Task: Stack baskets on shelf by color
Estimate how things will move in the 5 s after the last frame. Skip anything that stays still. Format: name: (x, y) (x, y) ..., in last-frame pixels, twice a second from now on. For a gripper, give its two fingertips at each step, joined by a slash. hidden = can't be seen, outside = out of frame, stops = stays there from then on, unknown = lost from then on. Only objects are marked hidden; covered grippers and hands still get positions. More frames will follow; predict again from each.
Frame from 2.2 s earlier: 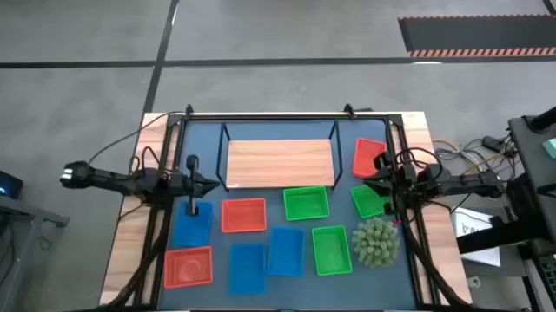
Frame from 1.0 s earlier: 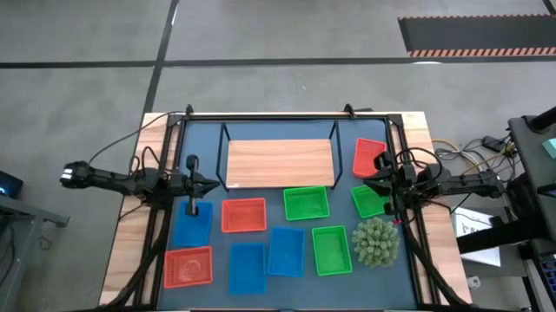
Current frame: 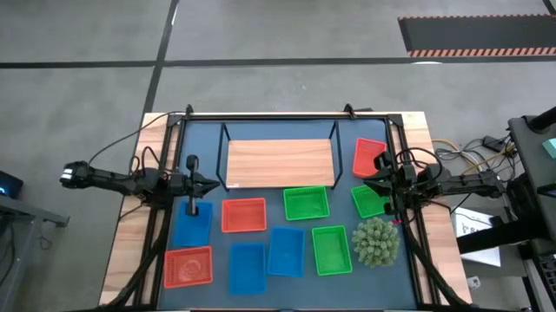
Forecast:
robot's left gripper: (223, 186)/(223, 186) (223, 186)/(223, 186) (223, 186)/(223, 186) (221, 183)/(221, 183) (206, 171)/(206, 171) (215, 166)/(215, 166) (247, 170)/(247, 170) (278, 196)/(278, 196) (281, 223)/(281, 223) (283, 211)/(281, 213) (287, 206)/(281, 212)
robot's right gripper: (357, 184)/(357, 183) (357, 184)/(357, 183) (357, 184)/(357, 183) (357, 184)/(357, 183) (358, 183)/(357, 182) (365, 174)/(365, 173) (362, 174)/(362, 173) (353, 180)/(353, 178) stops

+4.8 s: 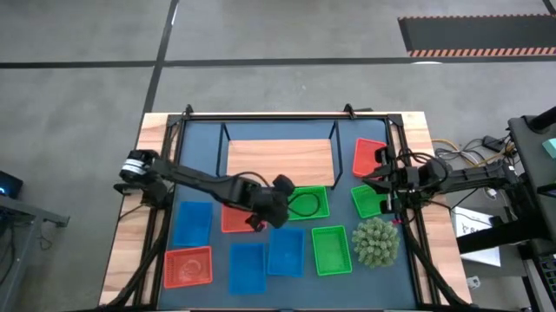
green plastic basket: (306, 203) (306, 203) (306, 203) (306, 201) (293, 183) (260, 157) (247, 156) (243, 159) stops
robot's left gripper: (287, 205)/(282, 210) (287, 208)/(281, 212) (290, 210)/(285, 214) (288, 213)/(288, 213) (288, 201)/(288, 201) (264, 176)/(264, 176) (252, 172)/(252, 172) (250, 177)/(250, 177) (251, 177)/(251, 180) (254, 171)/(254, 174) (262, 169)/(262, 172)

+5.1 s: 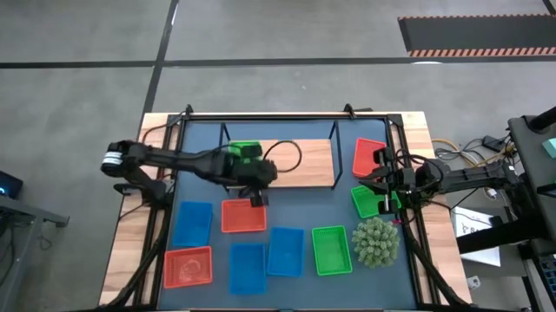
red plastic basket: (244, 215) (244, 215) (244, 215) (244, 215) (244, 215) (244, 215) (244, 215) (243, 215) (243, 214) (245, 213) (258, 195)
robot's left gripper: (271, 175)/(272, 178) (284, 203)/(284, 207) (267, 192)/(267, 196) (252, 183)/(252, 187) (247, 180)/(247, 184) stops
robot's right gripper: (351, 184)/(351, 183) (343, 199)/(342, 198) (316, 216)/(316, 215) (290, 221)/(289, 219) (274, 222)/(274, 221) (274, 221)/(271, 218) (269, 218)/(262, 211) (264, 218)/(257, 211) (260, 221)/(256, 219) (261, 223)/(261, 223) (269, 221)/(269, 221)

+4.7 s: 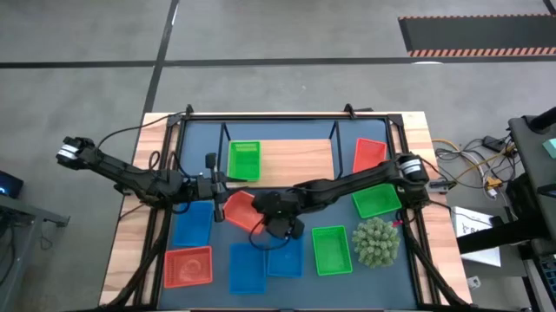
red plastic basket: (246, 212) (264, 186) (281, 160) (283, 155) (281, 156) stops
robot's right gripper: (262, 223)/(262, 223) (273, 219)/(273, 219) (285, 177)/(285, 177) (282, 170)/(282, 170) (277, 172)/(277, 172) (276, 173)/(276, 173) (276, 175)/(277, 171) (281, 174)/(281, 169) (300, 206)/(300, 206) (298, 235)/(298, 235) (291, 253)/(291, 253)

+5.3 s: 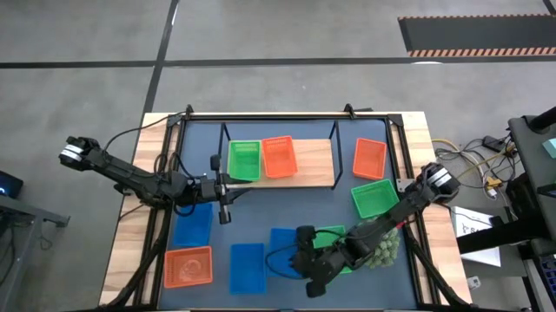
blue plastic basket: (287, 252) (286, 253) (286, 253) (284, 243) (290, 214) (296, 174) (306, 149) (315, 152) stops
robot's left gripper: (252, 183)/(253, 187) (249, 199)/(249, 203) stops
robot's right gripper: (288, 266)/(288, 262) (284, 286)/(282, 274) (281, 278)/(280, 270) (287, 268)/(287, 268) (298, 237)/(298, 237) (300, 190)/(300, 190) (306, 165)/(306, 165) (314, 167)/(314, 167) (314, 170)/(314, 170) (313, 171)/(313, 169) (312, 168)/(313, 163)

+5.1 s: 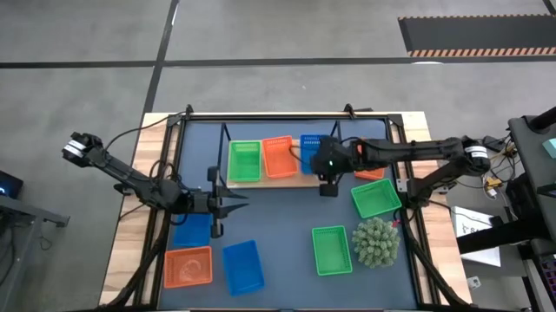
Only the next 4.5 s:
robot's left gripper: (248, 199)/(248, 203) (261, 200)/(262, 204) (288, 199)/(288, 202) (287, 190)/(287, 193) (286, 180)/(287, 187) (287, 168)/(288, 176) (286, 172)/(286, 176) (282, 174)/(282, 176) (278, 175)/(278, 177) (277, 174)/(277, 176)
robot's right gripper: (311, 173)/(311, 167) (314, 214)/(313, 212) (317, 207)/(317, 207) (325, 191)/(325, 191) stops

